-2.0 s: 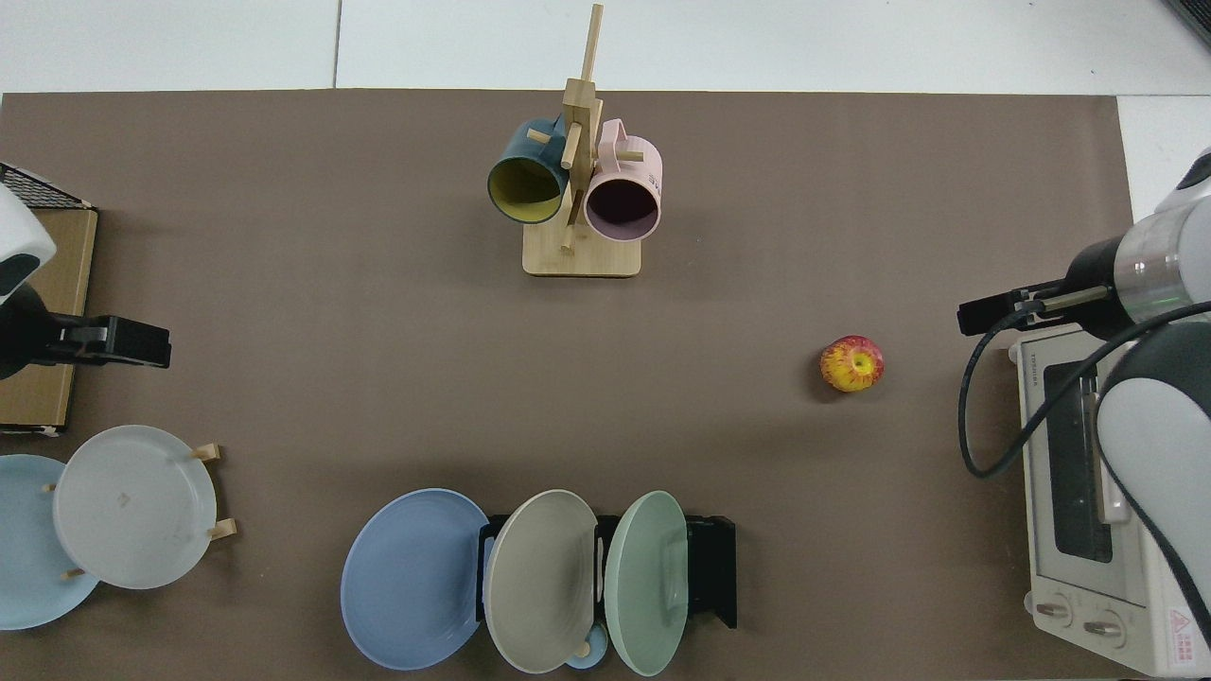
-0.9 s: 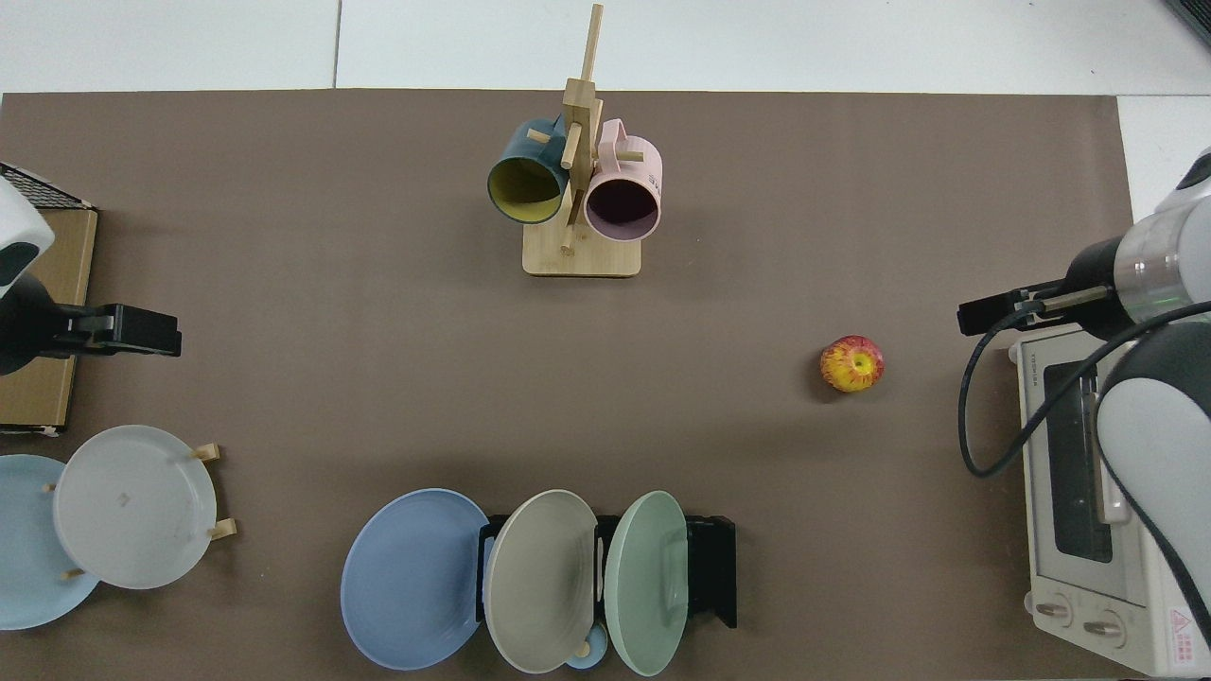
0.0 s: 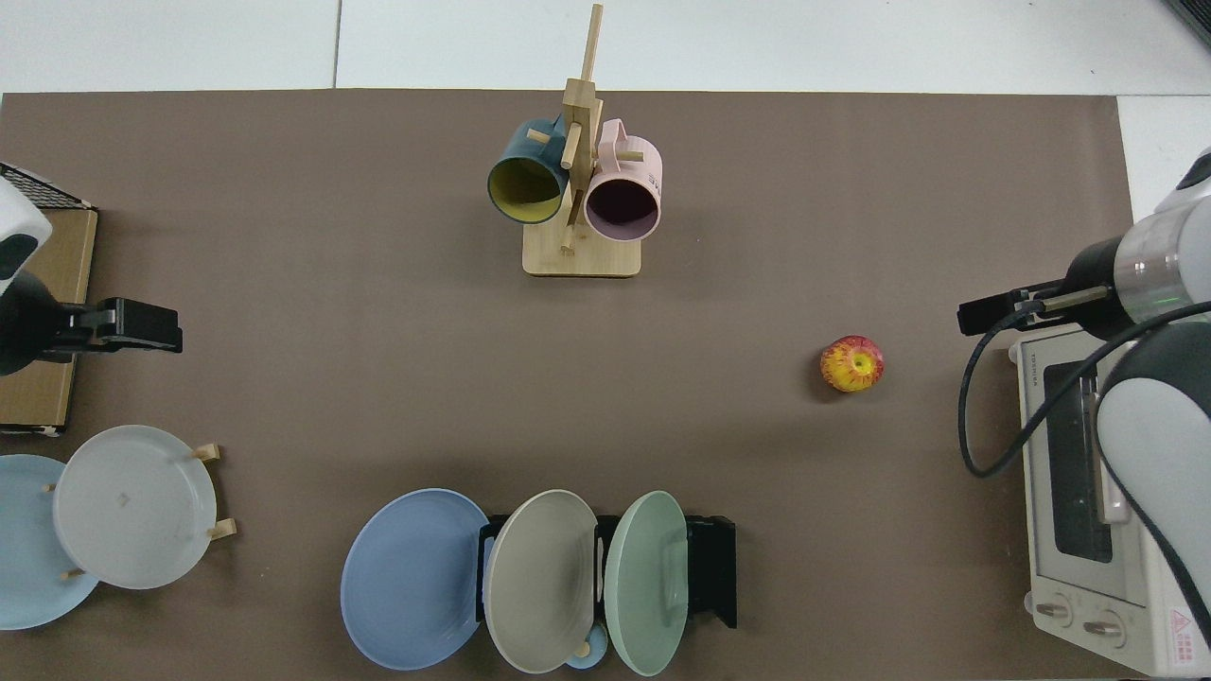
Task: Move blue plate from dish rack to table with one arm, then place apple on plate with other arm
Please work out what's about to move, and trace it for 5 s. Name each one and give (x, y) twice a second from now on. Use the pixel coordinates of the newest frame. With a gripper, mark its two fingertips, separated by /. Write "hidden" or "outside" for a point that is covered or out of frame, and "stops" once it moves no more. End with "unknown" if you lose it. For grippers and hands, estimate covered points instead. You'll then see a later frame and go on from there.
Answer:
blue plate: (416, 579) (416, 579) (416, 579) (416, 579) (416, 579) (416, 579) (420, 567) (407, 546) (366, 432) (429, 350) (529, 366)
red-yellow apple: (851, 363) (851, 363) (851, 363) (851, 363) (851, 363) (851, 363) (851, 363) (851, 363) (851, 363) (867, 357) (901, 343)
robot's left gripper: (186, 355)/(83, 364) (328, 500)/(221, 507) (346, 541)/(244, 559) (379, 539)/(286, 560) (392, 544)/(305, 560) (376, 545)/(333, 551) (362, 539)/(345, 541) (336, 537)/(329, 538) (233, 440)/(225, 443) (339, 340)/(334, 343) (479, 370)/(474, 372)
robot's right gripper: (1060, 307)/(969, 323) (1060, 307)/(969, 323) (1060, 307)/(969, 323) (1060, 307)/(969, 323) (1062, 307)/(971, 323) (1037, 309)/(949, 325) (922, 323)/(849, 332) (892, 343)/(826, 348) (885, 358)/(820, 362) (886, 365)/(834, 371) (922, 343)/(864, 350)

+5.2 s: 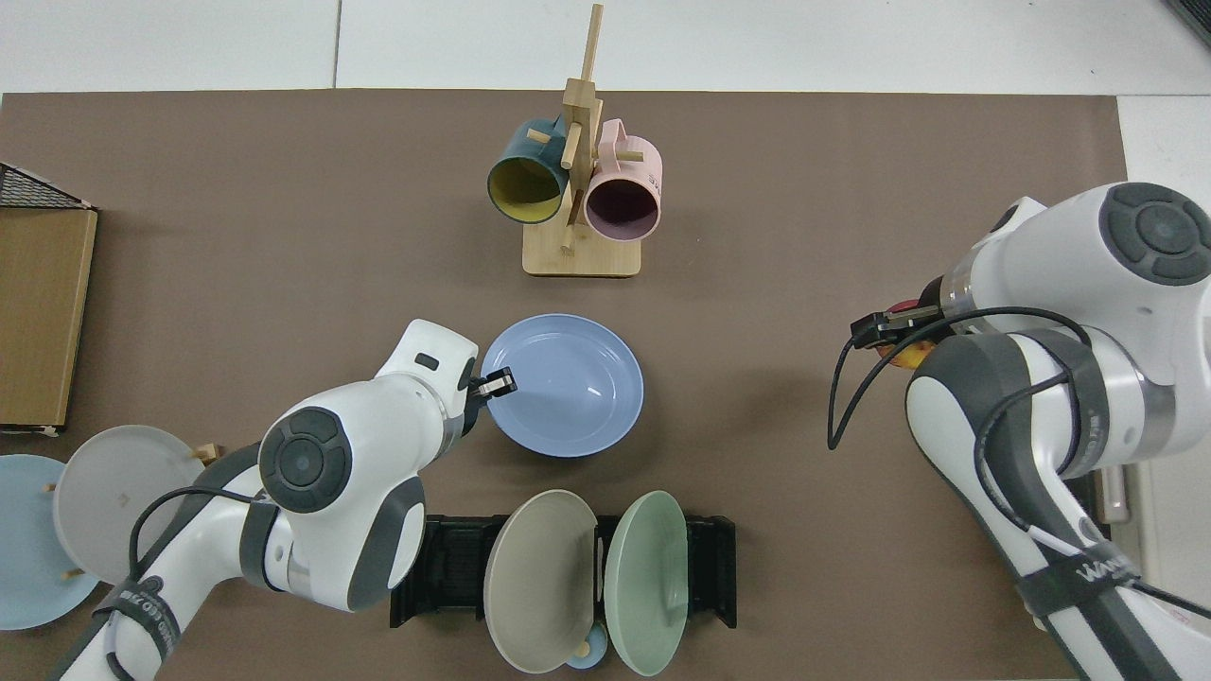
blue plate: (562, 386) (586, 413) stops
red-yellow apple: (916, 337) (931, 335) (931, 335) (929, 335) (918, 337) (801, 368) hidden hidden hidden (590, 431) (590, 431)
robot's left gripper: (494, 387)/(490, 389) (521, 416)/(516, 418) (524, 410)/(476, 419) (429, 376)/(347, 385) (257, 370)/(157, 368) (161, 374)/(54, 366) (181, 328)/(73, 320) stops
robot's right gripper: (931, 334)/(871, 342) (946, 332)/(883, 341) (945, 333)/(883, 342) (945, 333)/(883, 342) (938, 334)/(876, 343) (795, 373)/(731, 380) (643, 428)/(584, 428) (620, 428)/(567, 428) (626, 419)/(557, 419) (780, 348)/(701, 344) (980, 297)/(901, 306)

